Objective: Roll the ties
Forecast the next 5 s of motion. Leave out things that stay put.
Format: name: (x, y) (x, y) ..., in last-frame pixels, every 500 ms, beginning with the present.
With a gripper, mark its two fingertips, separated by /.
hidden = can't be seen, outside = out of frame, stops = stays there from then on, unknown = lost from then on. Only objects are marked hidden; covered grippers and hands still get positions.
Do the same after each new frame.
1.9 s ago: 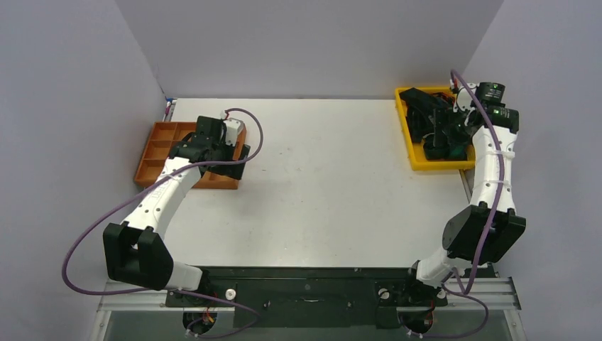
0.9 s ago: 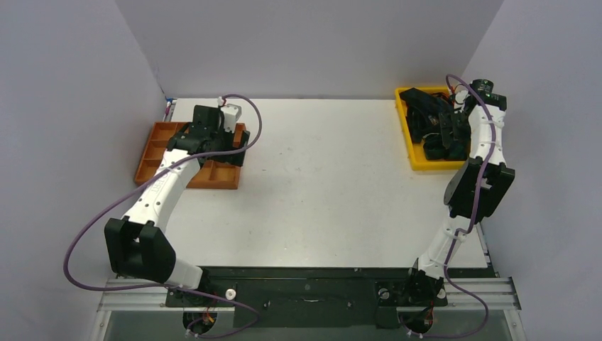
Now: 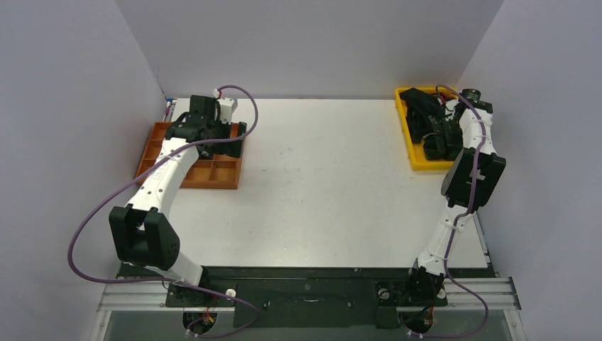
green plaid tie: (442, 142) (440, 141) (437, 126) (338, 99) (318, 176) (317, 179) (327, 178) (337, 177) (341, 194) (342, 205) (342, 205)
robot's left gripper: (215, 148)/(241, 153) (212, 151)/(238, 156) (215, 146)/(241, 150) (212, 131)/(237, 133) (231, 146)/(252, 156) (291, 176)/(300, 196) (299, 191)/(301, 201) (330, 183)/(330, 183) (325, 180)/(327, 186) (305, 188)/(306, 203) (317, 183)/(315, 199)
robot's right gripper: (443, 152)/(463, 150) (444, 154)/(444, 154) (434, 109)/(434, 109) (353, 86)/(355, 85) (370, 148)/(386, 147) (363, 170)/(376, 167) (373, 182)/(385, 180) (385, 180)/(396, 178) (388, 177)/(399, 175) (386, 188)/(397, 186) (388, 190)/(398, 189)

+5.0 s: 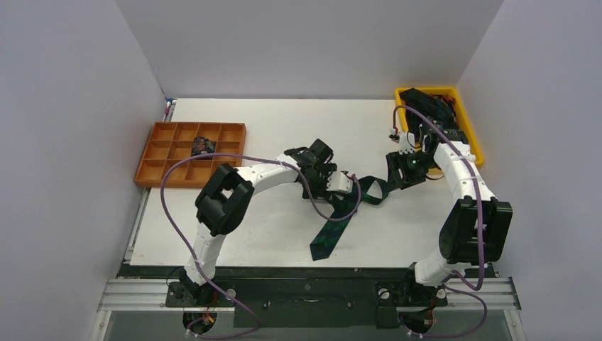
green plaid tie: (342, 205) (339, 203) (331, 198) (325, 200) (323, 200) (323, 199) (321, 199) (325, 198) (345, 198) (361, 198) (362, 198)
robot's left gripper: (319, 182)/(317, 197) (311, 206)/(311, 206) (286, 168)/(286, 168) (273, 165)/(273, 165) (270, 171)/(270, 171) (270, 166)/(270, 166) (270, 167)/(270, 167) (266, 169)/(266, 169) (242, 164)/(254, 159) (297, 191)/(304, 208) (299, 197)/(299, 197)
robot's right gripper: (388, 190)/(398, 189) (393, 191)/(399, 190) (367, 197)/(371, 194) (333, 217)/(334, 212) (370, 221)/(370, 218) (356, 202)/(363, 201) (340, 204)/(347, 206) (337, 204)/(337, 204) (371, 189)/(371, 189) (381, 200)/(381, 200) (396, 203)/(396, 203)

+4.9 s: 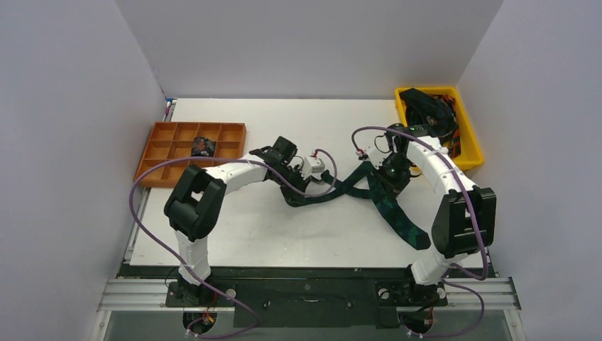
green plaid tie: (364, 198) (348, 197) (353, 198) (354, 199) (351, 219) (340, 210) stops
robot's left gripper: (304, 202)/(304, 202) (233, 170)/(235, 170) (255, 182)/(264, 189) (276, 201)/(282, 211) (247, 213)/(247, 213) (239, 218)/(239, 218) (231, 209)/(237, 221) (234, 196)/(245, 211) (234, 192)/(246, 207) stops
robot's right gripper: (391, 201)/(391, 201) (416, 214)/(416, 214) (412, 213)/(412, 213) (414, 212)/(414, 212) (425, 227)/(425, 227) (402, 206)/(402, 206) (410, 186)/(414, 181) (408, 204)/(414, 203) (402, 208)/(408, 208) (401, 209)/(407, 209) (402, 212)/(403, 212)

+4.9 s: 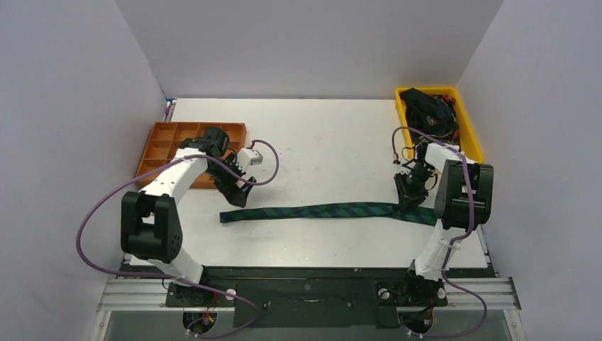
green plaid tie: (340, 209) (342, 210) (352, 212) (358, 214) (358, 214) (358, 214) (358, 214) (358, 215) (357, 218) stops
robot's left gripper: (232, 190)/(245, 206) (231, 190)/(244, 206) (231, 189)/(244, 205) (259, 199)/(266, 220) (267, 191)/(275, 211) (268, 185)/(277, 204) (270, 191)/(276, 211) (263, 194)/(270, 215) (245, 197)/(253, 219) (255, 181)/(263, 202) (261, 208)/(268, 230)
robot's right gripper: (401, 212)/(404, 212) (406, 211)/(406, 211) (428, 212)/(428, 212) (444, 217)/(444, 217) (444, 217)/(444, 217) (444, 217)/(444, 217) (444, 217)/(444, 217) (447, 218)/(447, 218) (458, 222)/(458, 222) (446, 225)/(451, 224) (438, 232)/(439, 232)

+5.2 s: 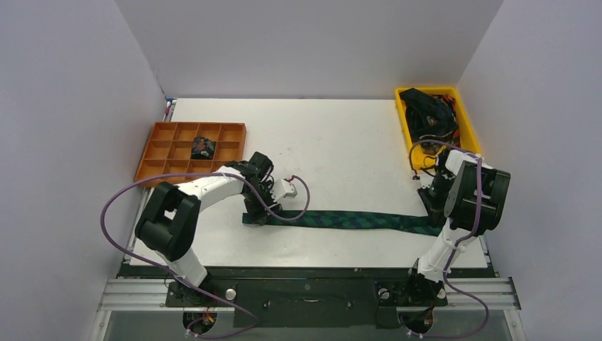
robot's left gripper: (258, 212)/(263, 224) (248, 204)/(256, 219) (275, 170)/(286, 191) (225, 158)/(246, 164) (223, 167)/(243, 171) (221, 168)/(242, 173) (235, 187)/(248, 205) (273, 207)/(275, 231) (278, 205)/(279, 213) (273, 207)/(275, 213) (257, 204)/(265, 218)
robot's right gripper: (432, 227)/(433, 227) (427, 213)/(429, 213) (419, 185)/(437, 173) (344, 213)/(348, 193) (331, 218)/(334, 198) (333, 213)/(333, 207) (335, 222)/(335, 210) (376, 205)/(382, 194) (409, 220)/(416, 209) (419, 213)/(420, 210) (431, 216)/(433, 212)

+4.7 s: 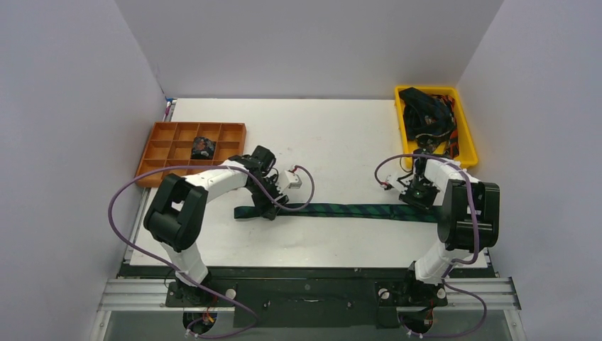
green plaid tie: (352, 211) (351, 211) (351, 211) (351, 211) (351, 211) (356, 211) (362, 211) stops
robot's left gripper: (269, 208)/(274, 219) (241, 199)/(249, 217) (234, 210)/(237, 227) (237, 212)/(239, 220) (239, 211)/(240, 217) (249, 214)/(250, 219) (265, 210)/(265, 215) (268, 209)/(269, 214) (270, 207)/(271, 213) (271, 206)/(272, 211) (260, 198)/(263, 215)
robot's right gripper: (425, 214)/(427, 212) (432, 219)/(437, 209) (368, 194)/(373, 189) (295, 196)/(295, 196) (259, 205)/(259, 205) (258, 212)/(258, 212) (277, 195)/(282, 196) (268, 195)/(273, 197) (272, 199)/(276, 201) (271, 203)/(274, 205) (280, 213)/(280, 213)

